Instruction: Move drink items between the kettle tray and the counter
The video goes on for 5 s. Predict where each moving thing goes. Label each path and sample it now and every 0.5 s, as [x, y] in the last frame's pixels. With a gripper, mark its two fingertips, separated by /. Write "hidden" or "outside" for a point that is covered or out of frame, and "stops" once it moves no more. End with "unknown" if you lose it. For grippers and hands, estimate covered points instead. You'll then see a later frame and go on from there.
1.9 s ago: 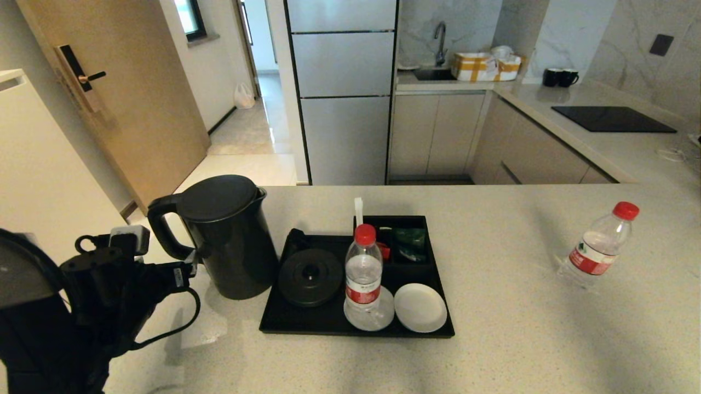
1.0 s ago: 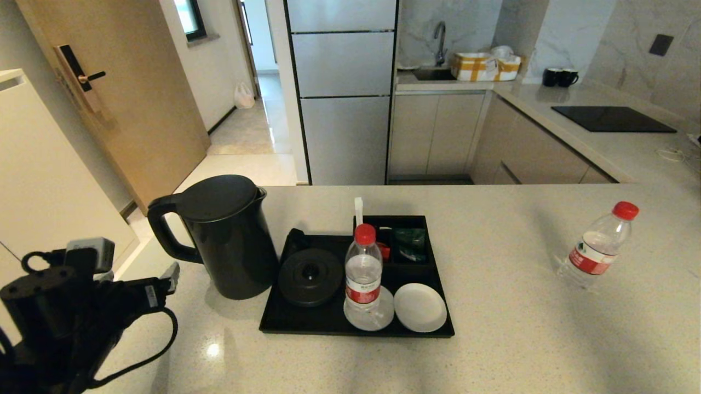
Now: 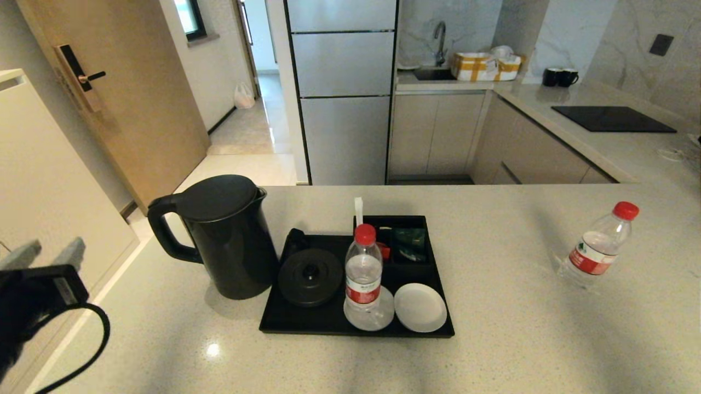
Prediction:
robot's left gripper: [33, 237]/[75, 234] outside outside outside outside outside outside outside outside [3, 374]/[7, 374] [106, 288]/[109, 288]

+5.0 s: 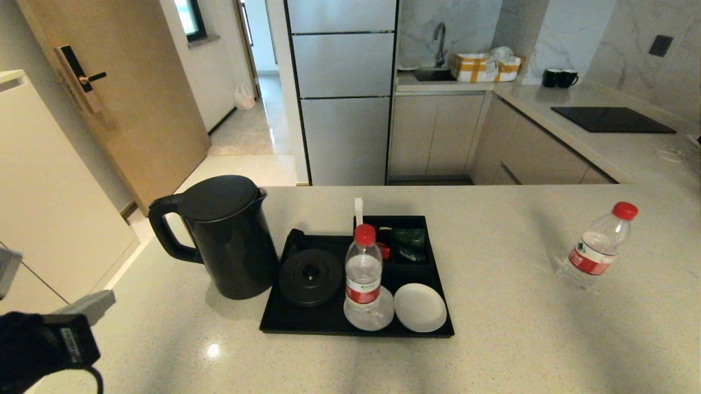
robot's left gripper: [106, 288]/[109, 288] [133, 252]/[136, 251] [140, 252]/[148, 252] [129, 244]/[170, 242] [133, 247]/[184, 245] [133, 242]/[187, 241] [130, 232]/[186, 230] [137, 225]/[191, 225] [150, 223]/[183, 223] [159, 220]/[171, 220] [153, 220]/[166, 220]

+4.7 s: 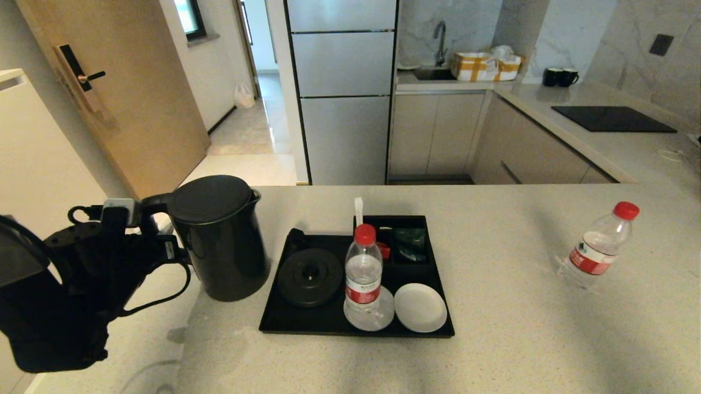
black electric kettle: [215, 236] [216, 241] [222, 236] [236, 227] [264, 225] [284, 230] [296, 233] [299, 238] [297, 238] stops
robot's left gripper: [157, 220]/[169, 220] [152, 218]/[166, 218] [155, 208]/[169, 207] [176, 200]/[189, 200] [206, 198]/[219, 197] [226, 207]/[238, 207] [248, 217]/[259, 217] [246, 223]/[257, 224] [244, 214]/[255, 214] [248, 209]/[259, 209] [242, 222]/[253, 222]

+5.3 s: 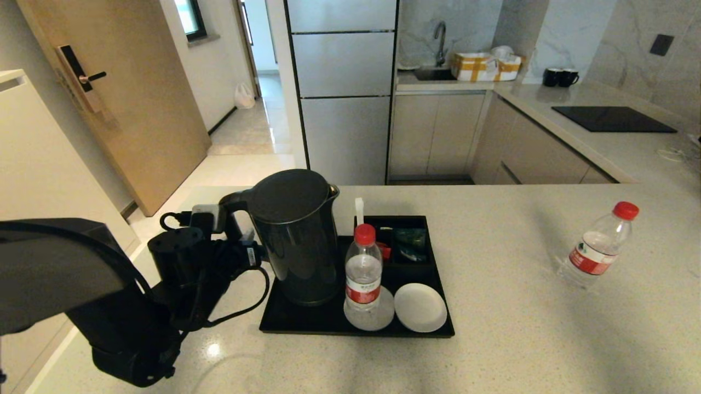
black electric kettle: [292, 234] [298, 234] [299, 234] [299, 234] [300, 236] [301, 237] [299, 231] [315, 233] [319, 232] [316, 229] [315, 221]
robot's left gripper: [242, 230]/[253, 230] [246, 222]/[257, 223] [247, 220]/[258, 221] [245, 222]/[256, 223] [246, 225]/[257, 226] [248, 228]/[259, 229] [242, 231]/[270, 234] [241, 227]/[281, 232] [242, 226]/[286, 233] stops

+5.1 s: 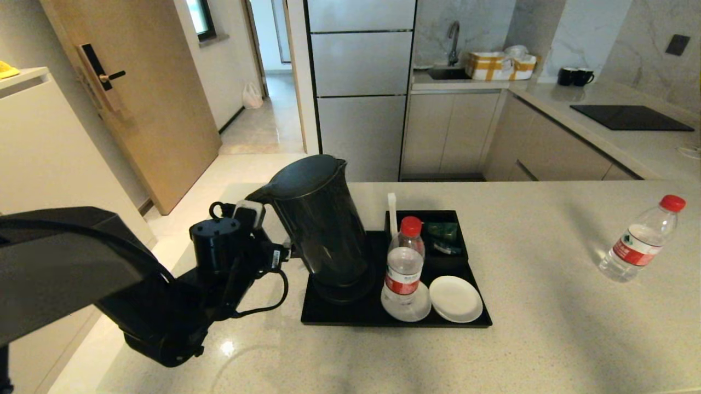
black electric kettle: [315, 220] [323, 222] [327, 221] [326, 222] [326, 222] [326, 221] [326, 222] [325, 224] [324, 225] [337, 233] [337, 234]
robot's left gripper: [245, 223]/[291, 233] [245, 214]/[294, 224] [249, 217]/[298, 229] [247, 220]/[297, 232] [249, 219]/[298, 230] [249, 220]/[298, 231] [250, 221]/[298, 232] [266, 226]/[283, 230] [268, 225]/[281, 228] [277, 233]/[289, 236] [278, 239]/[290, 242]

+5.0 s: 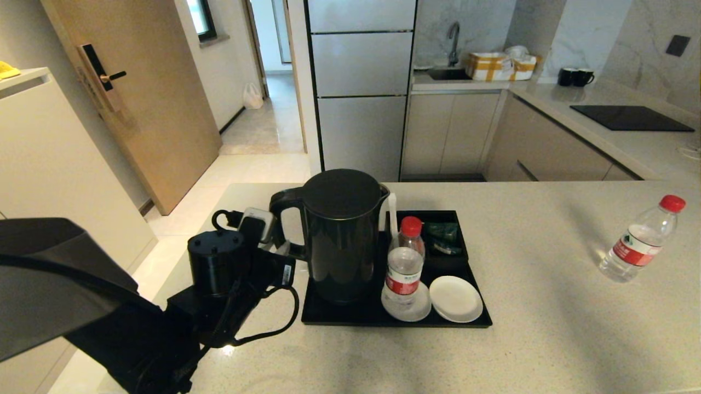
robot's left gripper: [278, 239]/[290, 242] [275, 243]/[287, 246] [263, 238]/[299, 247] [255, 237]/[301, 248] [240, 235]/[293, 247] [220, 224]/[278, 235] [187, 217]/[252, 227] [106, 206]/[130, 208] outside outside outside

